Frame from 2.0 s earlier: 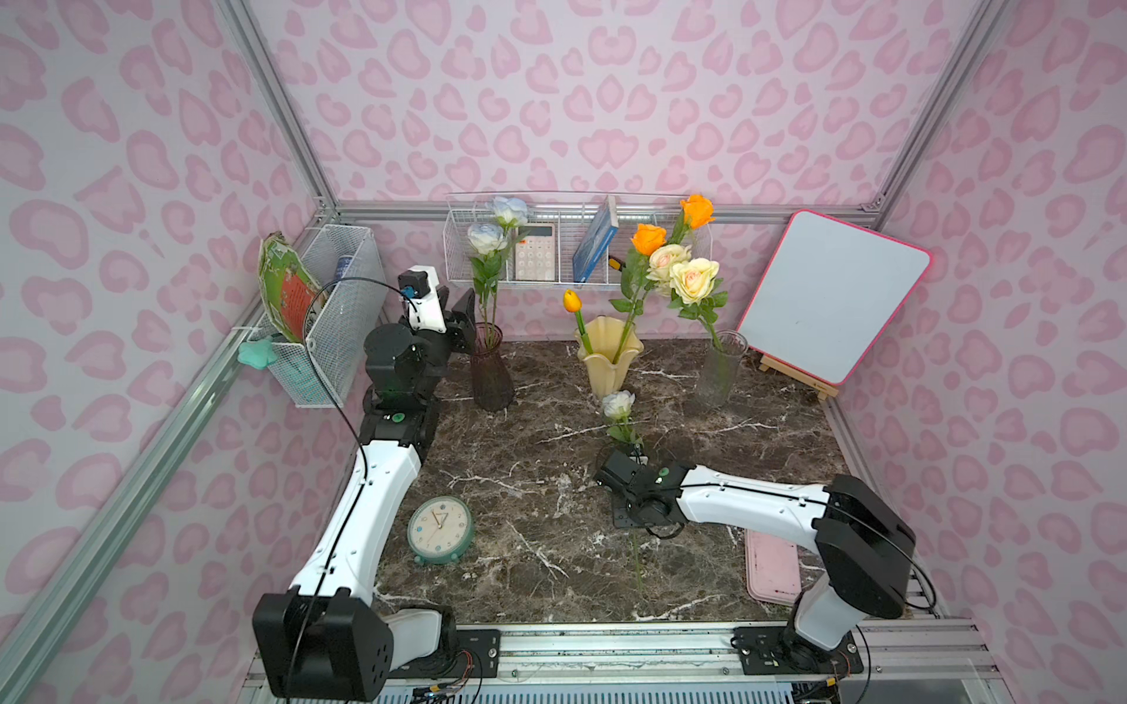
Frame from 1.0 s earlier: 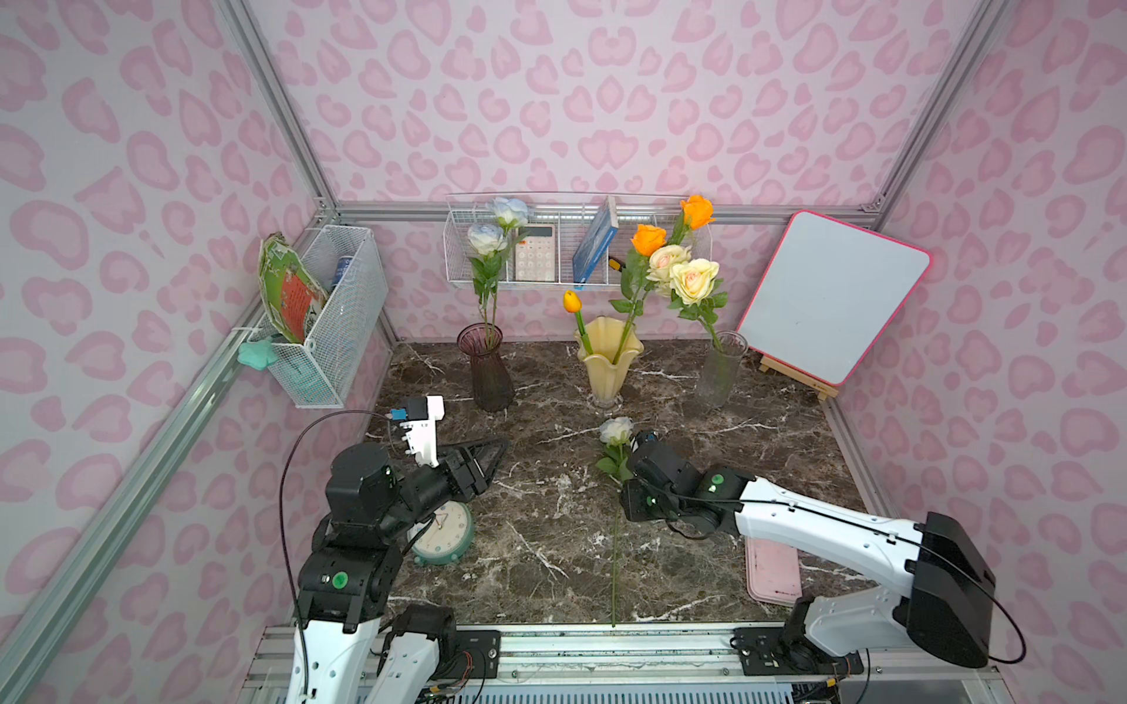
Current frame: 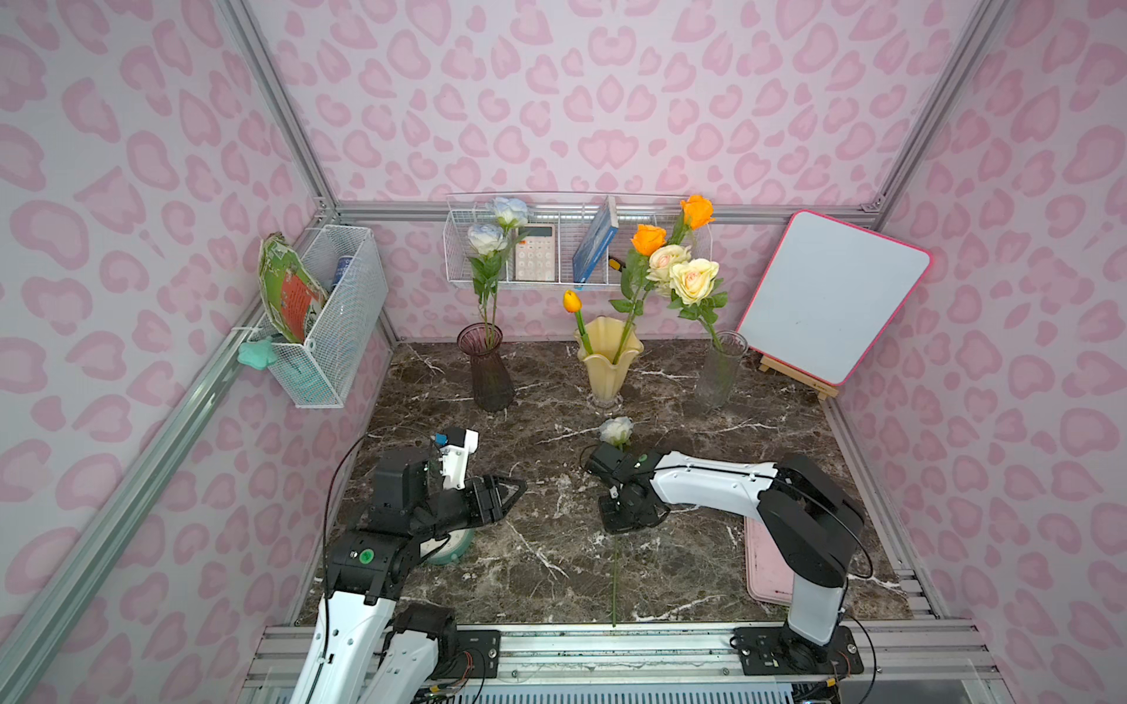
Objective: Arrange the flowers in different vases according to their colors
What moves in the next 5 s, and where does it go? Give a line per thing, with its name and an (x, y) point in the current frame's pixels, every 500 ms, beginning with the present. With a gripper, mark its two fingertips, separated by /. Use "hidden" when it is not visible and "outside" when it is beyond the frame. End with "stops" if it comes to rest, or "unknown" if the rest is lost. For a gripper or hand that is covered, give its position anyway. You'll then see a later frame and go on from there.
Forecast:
pale blue-white rose with long stem: (616, 503) (611, 492) (593, 428) (598, 384) (599, 435) (569, 464) (562, 477) (562, 477) (562, 477) (563, 477) (570, 464)
left gripper: (525, 482)/(519, 493) (527, 478)/(522, 489) (532, 465)/(527, 477) (585, 472)/(581, 486) (605, 459)/(601, 470) (579, 495)/(574, 509) (574, 518)/(564, 532) (589, 522)/(554, 527) (587, 518)/(560, 521) (576, 518)/(568, 520) (579, 510)/(572, 512)
right gripper: (606, 526)/(627, 526) (613, 519)/(621, 517) (602, 472)/(609, 470) (610, 432)/(617, 430) (609, 424)/(624, 432) (626, 436)/(637, 463) (624, 447)/(636, 473) (637, 462)/(650, 487) (652, 467)/(669, 493) (662, 468)/(681, 495) (659, 467)/(679, 494)

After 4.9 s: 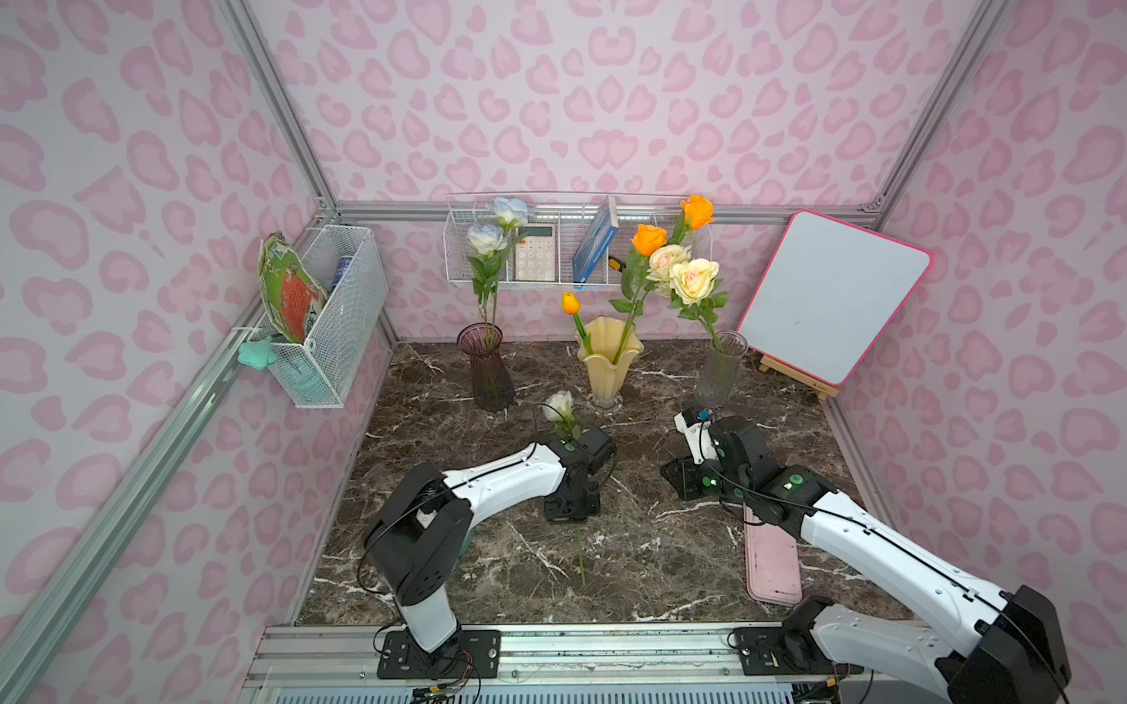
pale blue-white rose with long stem: (569, 475) (567, 411) (527, 318) (471, 227) (425, 191) (455, 233) (480, 274) (500, 307) stops
left gripper: (578, 514)/(570, 516) (577, 491)/(570, 495) (546, 447)/(539, 450) (509, 364)/(500, 365) (475, 314)/(466, 315) (490, 324)/(481, 325) (504, 340)/(488, 343) (517, 346)/(485, 350) (496, 382)/(451, 389) (472, 433)/(410, 444) (481, 446)/(422, 453)
right gripper: (660, 468)/(680, 495) (656, 465)/(675, 491) (650, 468)/(668, 492) (641, 467)/(660, 490) (632, 463)/(650, 482) (634, 457)/(648, 473) (645, 448)/(661, 466) (668, 428)/(688, 452) (714, 427)/(752, 446) (763, 442)/(826, 452) (764, 453)/(826, 460)

